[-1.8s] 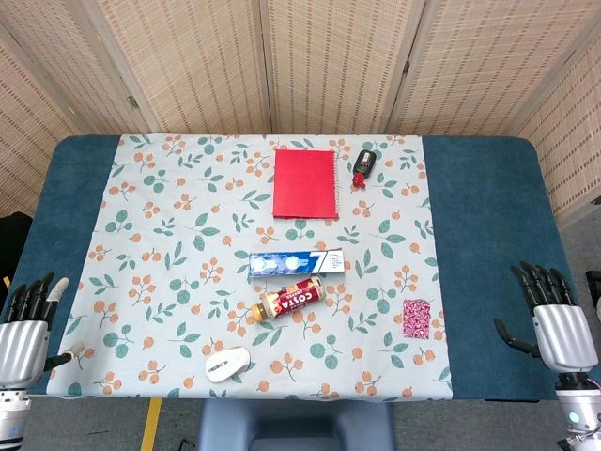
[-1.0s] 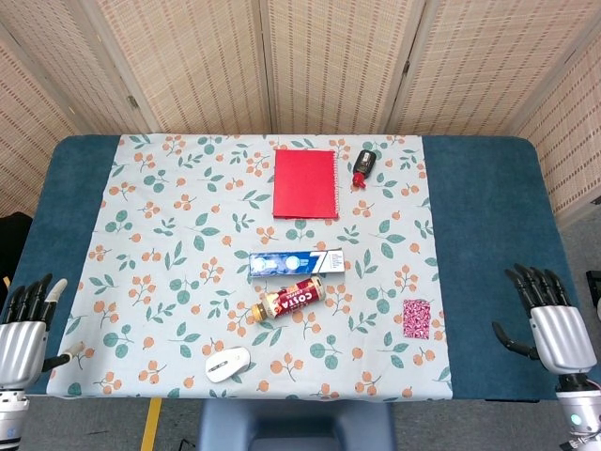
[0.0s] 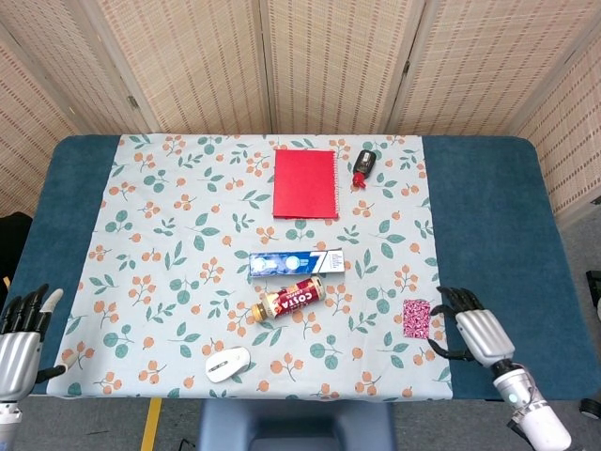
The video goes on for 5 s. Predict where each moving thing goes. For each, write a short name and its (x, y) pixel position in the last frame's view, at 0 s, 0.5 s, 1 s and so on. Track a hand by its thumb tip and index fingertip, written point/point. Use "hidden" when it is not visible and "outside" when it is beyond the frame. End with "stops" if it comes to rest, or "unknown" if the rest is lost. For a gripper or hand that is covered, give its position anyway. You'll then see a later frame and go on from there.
left robot hand: (76, 355)/(61, 290) (75, 358)/(60, 293) (75, 359)/(60, 294) (75, 360)/(60, 294) (75, 360)/(61, 295) (74, 361)/(60, 296) (74, 362)/(58, 297) (75, 363)/(61, 298) stops
right robot hand: (428, 339)/(431, 313) (421, 346)/(424, 322) (415, 348)/(417, 325) (410, 348)/(411, 326) (413, 352)/(415, 329) (413, 341)/(416, 319) (415, 326)/(418, 303) (416, 331)/(417, 296) (417, 334)/(417, 291) stops

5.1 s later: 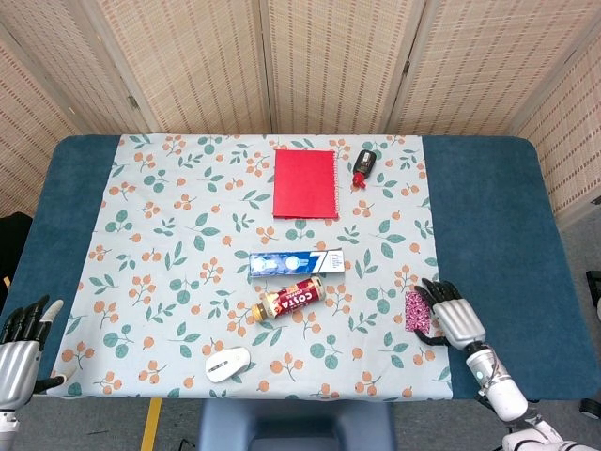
pink patterned playing cards: (418, 311) (417, 298) (418, 285) (421, 272) (423, 265) (423, 265) (423, 265) (423, 264) (438, 265) (445, 266) (451, 266)
pink patterned playing cards: (418, 312) (417, 299) (418, 286) (421, 273) (423, 265) stops
right robot hand: (416, 330)/(415, 288) (417, 317)/(417, 273) (415, 302)/(417, 259) (419, 289)/(423, 248) (421, 284)/(425, 242) (419, 293)/(424, 256) (414, 299)/(420, 270) (408, 294)/(415, 266) (428, 295)/(436, 268) (431, 297)/(439, 269) (434, 299)/(442, 271)

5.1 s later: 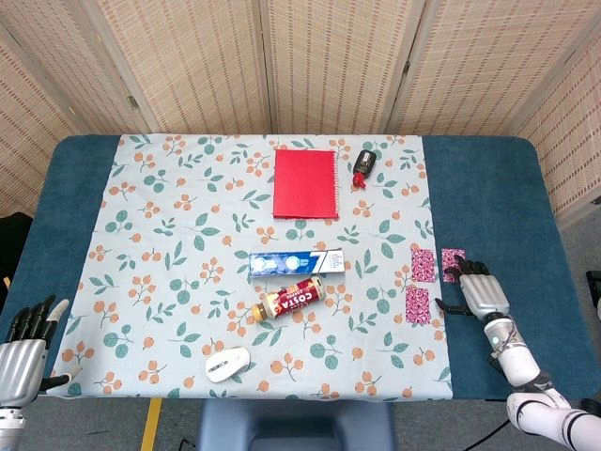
pink patterned playing cards: (418, 305) (418, 305) (418, 305) (418, 305) (418, 305) (417, 304) (417, 304) (422, 304) (433, 302) (463, 278) (465, 268)
right robot hand: (437, 300)/(444, 272) (433, 305)/(438, 275) (425, 325)/(427, 286) (421, 324)/(423, 285) (418, 324)/(420, 285) (416, 325)/(419, 286) (417, 324)/(418, 286) (421, 323)/(421, 286) (432, 315)/(430, 286) (461, 297)/(462, 263) (461, 285)/(465, 250)

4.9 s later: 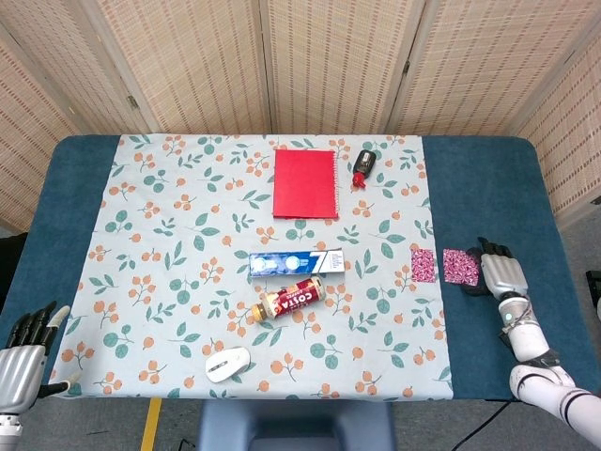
pink patterned playing cards: (423, 265) (423, 265) (423, 265) (423, 265) (423, 265) (423, 266) (433, 267) (454, 265) stops
right robot hand: (462, 286)/(467, 252) (456, 283)/(458, 245) (442, 286)/(447, 248) (427, 284)/(429, 245) (422, 284)/(423, 247) (422, 285)/(423, 247) (431, 281)/(433, 252) (452, 279)/(457, 252) (456, 279)/(460, 249) (455, 282)/(457, 245) (453, 284)/(457, 241)

